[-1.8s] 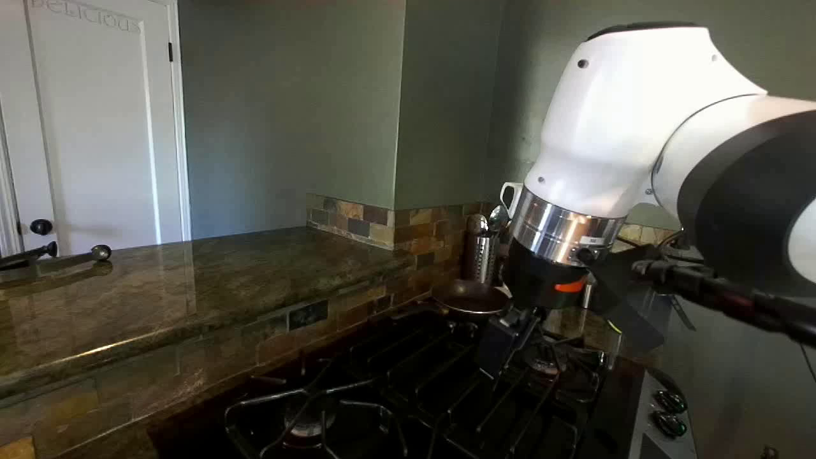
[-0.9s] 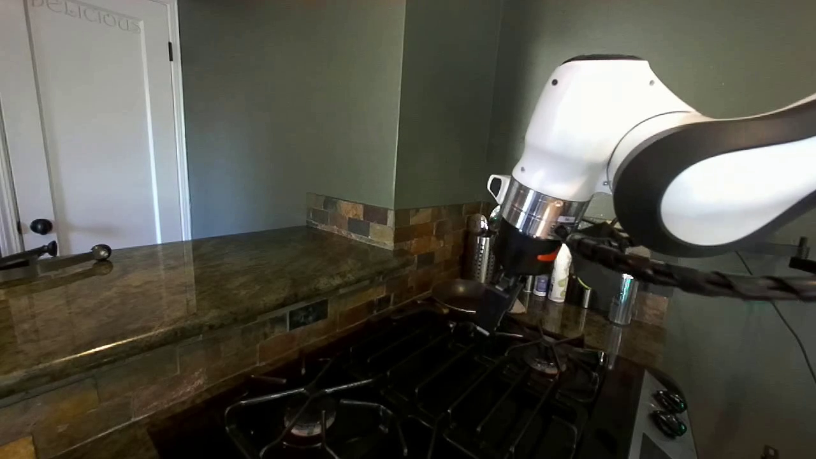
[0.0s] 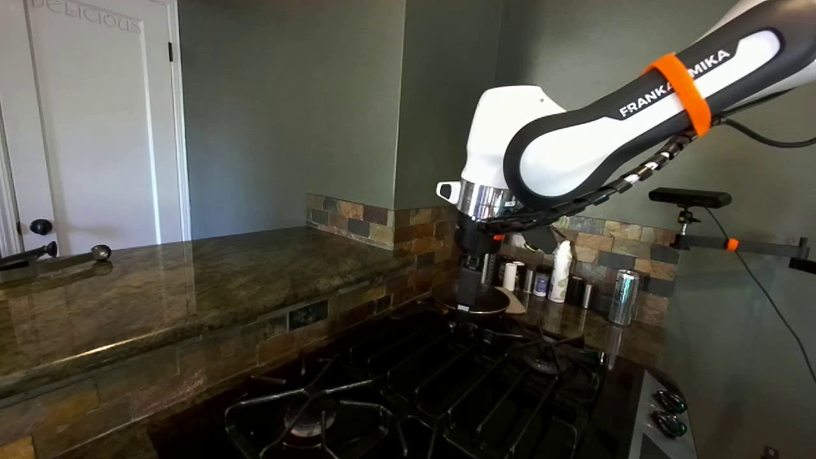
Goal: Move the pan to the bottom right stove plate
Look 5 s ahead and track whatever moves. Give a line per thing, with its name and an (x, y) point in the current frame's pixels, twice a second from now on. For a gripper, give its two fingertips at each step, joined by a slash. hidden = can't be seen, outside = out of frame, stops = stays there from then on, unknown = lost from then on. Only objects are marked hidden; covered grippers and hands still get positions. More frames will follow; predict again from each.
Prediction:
dark frying pan: (467, 300) (467, 300) (467, 300) (467, 300) (467, 300) (467, 300) (467, 300) (467, 300) (474, 306) (480, 311) (486, 314)
gripper: (465, 293)/(461, 320) (464, 292)/(460, 319) (457, 286)/(459, 311) (444, 282)/(450, 305) (437, 286)/(446, 307) (427, 289)/(437, 309) (421, 295)/(431, 314) (418, 301)/(427, 318) (416, 311)/(420, 318) stops

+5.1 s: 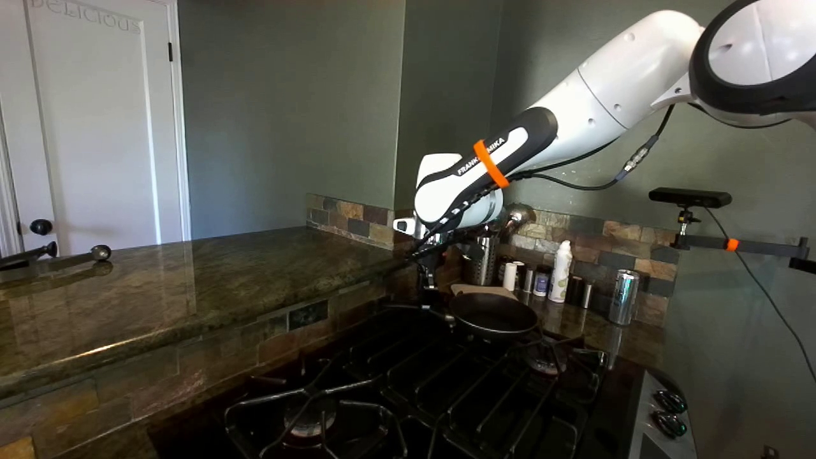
dark frying pan: (488, 315) (504, 322) (514, 327) (520, 326) (527, 326) (535, 328) (541, 329) (545, 329) stops
gripper: (423, 311)/(425, 317) (435, 316)/(437, 322) (444, 321)/(446, 329) (451, 318)/(455, 325) (456, 324)/(461, 331) (467, 329)/(473, 336) (475, 329)/(482, 337) (481, 332)/(489, 339) (485, 335)/(494, 343) (487, 335)/(496, 343) (483, 323)/(504, 342)

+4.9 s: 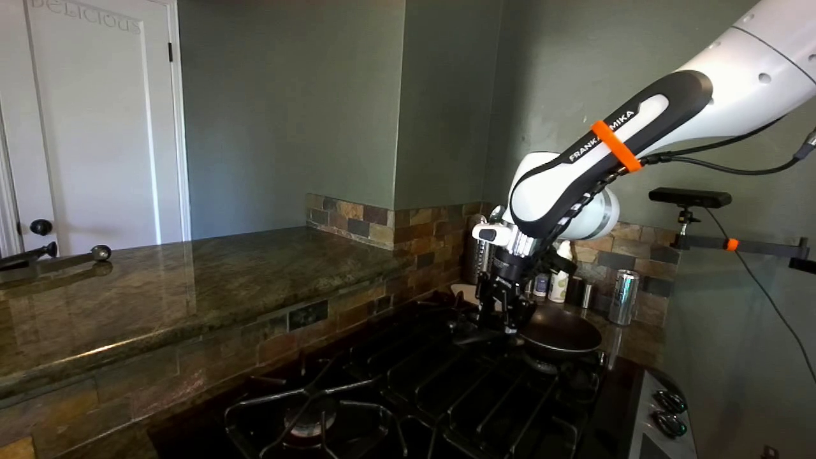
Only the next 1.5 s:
gripper: (484, 326)/(503, 342) (483, 312)/(509, 336) (510, 301)/(531, 323) (530, 281)/(552, 301)

